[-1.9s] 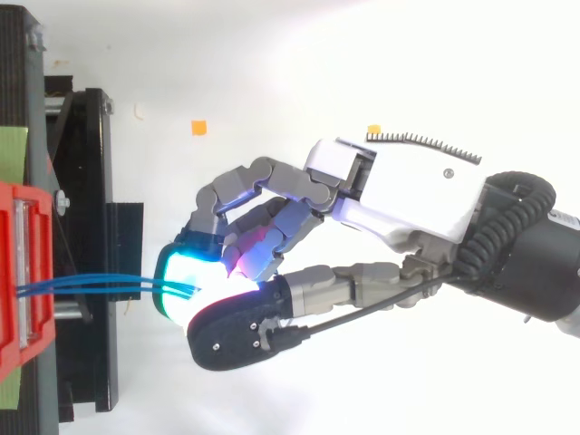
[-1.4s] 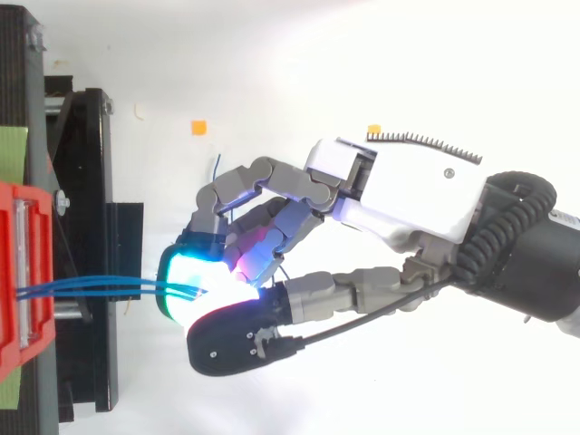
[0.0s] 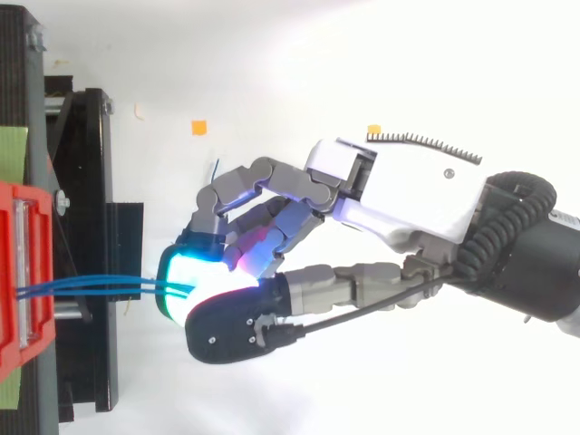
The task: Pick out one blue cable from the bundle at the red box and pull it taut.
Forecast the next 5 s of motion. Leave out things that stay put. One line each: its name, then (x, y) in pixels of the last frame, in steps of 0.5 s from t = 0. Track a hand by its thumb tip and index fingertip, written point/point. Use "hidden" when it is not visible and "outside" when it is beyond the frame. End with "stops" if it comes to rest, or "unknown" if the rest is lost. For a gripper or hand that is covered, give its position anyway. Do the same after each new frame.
robot hand: (188, 333)/(178, 318) (189, 339)/(180, 316) (191, 347)/(184, 315) (198, 360)/(188, 316) (204, 367)/(180, 314) (195, 344)/(178, 313) (192, 337)/(177, 313) (196, 353)/(179, 314) (191, 339)/(175, 311) (187, 325)/(172, 308) (185, 320)/(173, 308)

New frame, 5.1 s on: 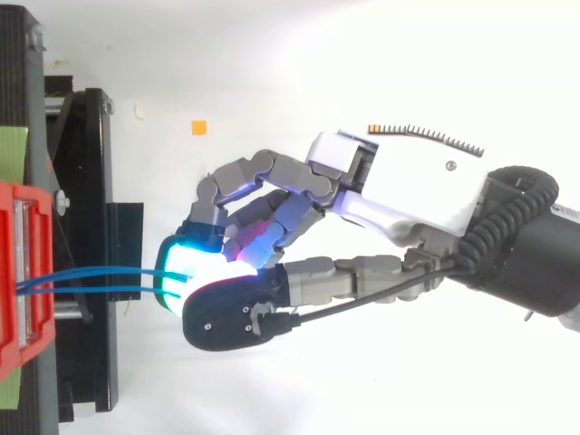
blue cable: (167, 275) (167, 272) (175, 279) (181, 282) (179, 281) (179, 280) (179, 281) (179, 279) (179, 278) (182, 278) (185, 277)
bundle of blue cables: (158, 282) (156, 280) (160, 296) (154, 306) (130, 258) stops
robot hand: (185, 319)/(174, 308) (182, 312)/(175, 309) (193, 343)/(178, 311) (201, 363)/(184, 317) (192, 349)/(179, 313) (188, 333)/(179, 313) (187, 334)/(179, 313) (185, 320)/(181, 311) (183, 319)/(181, 311) (184, 320)/(183, 310) (188, 318)/(187, 309)

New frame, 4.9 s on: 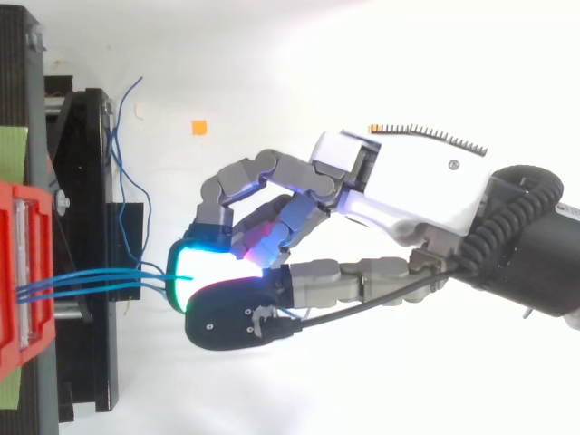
blue cable: (185, 277) (185, 275) (188, 265) (189, 263) stops
robot hand: (188, 319)/(188, 309) (188, 314)/(187, 310) (191, 298)/(186, 300) (192, 295)/(184, 297) (192, 293)/(183, 295) (192, 292)/(184, 293) stops

